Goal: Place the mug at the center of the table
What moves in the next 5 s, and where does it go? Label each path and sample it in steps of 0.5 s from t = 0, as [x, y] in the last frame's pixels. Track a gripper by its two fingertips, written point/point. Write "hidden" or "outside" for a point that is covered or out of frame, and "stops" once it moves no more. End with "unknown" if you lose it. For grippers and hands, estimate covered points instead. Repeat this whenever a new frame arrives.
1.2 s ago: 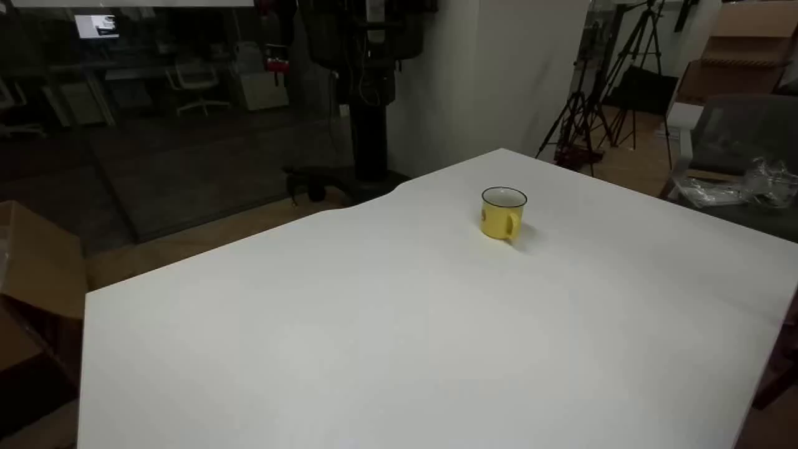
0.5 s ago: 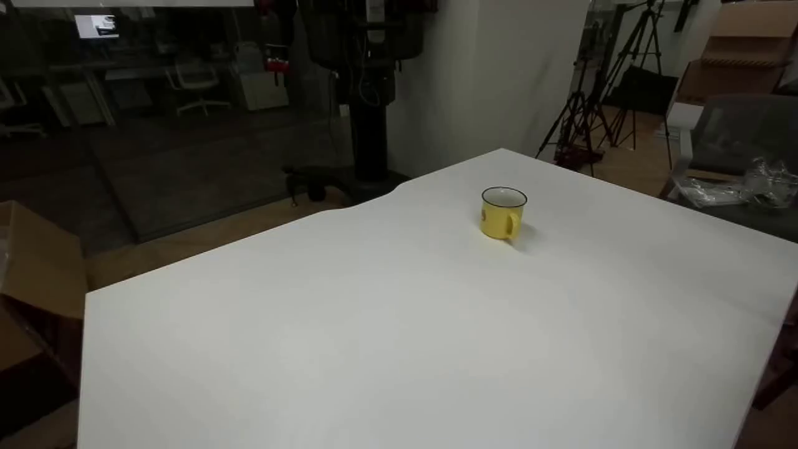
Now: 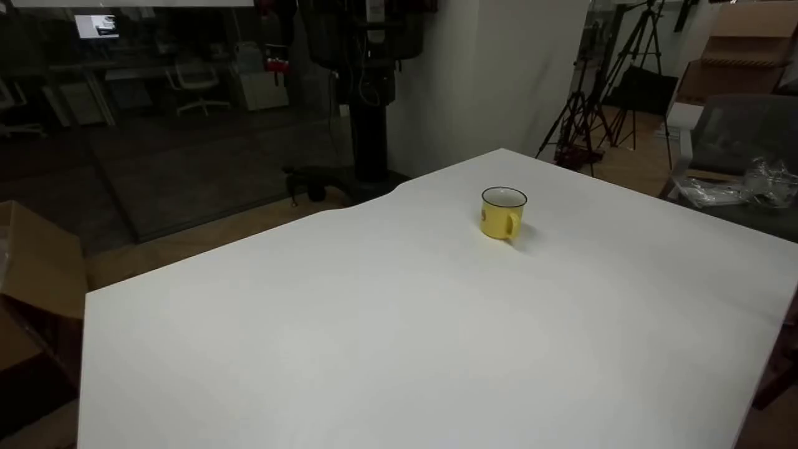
gripper: outside [617, 47]/[585, 57] [567, 136]/[543, 155] [551, 145]/[528, 165] [531, 165]/[502, 178] [529, 173]/[501, 186] [522, 192]/[497, 207] [507, 210]/[490, 227] [492, 213]/[486, 221] stops

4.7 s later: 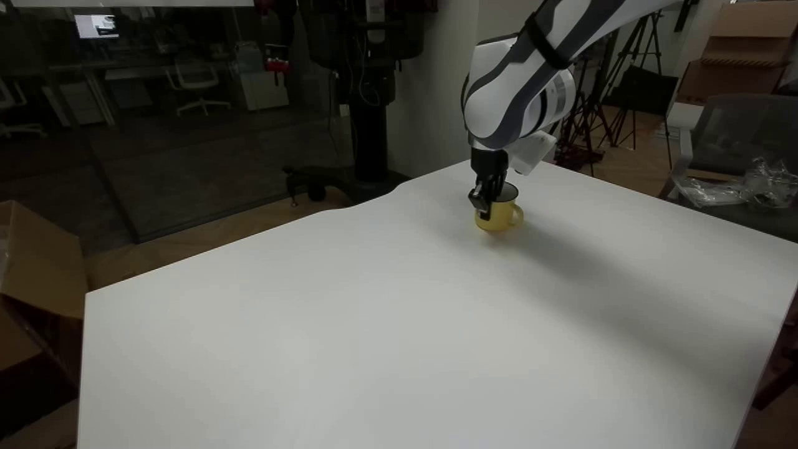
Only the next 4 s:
yellow mug: [495, 207] [486, 212] [478, 224] [478, 238] [493, 251] [498, 263] stops
gripper: [488, 216]/[487, 218] [481, 219]/[479, 221] [453, 238]/[451, 240] [471, 246]/[468, 248] [474, 257]/[470, 259] [480, 269]/[476, 270] [492, 268]/[474, 273] [518, 247]/[479, 258] [539, 221]/[496, 236]

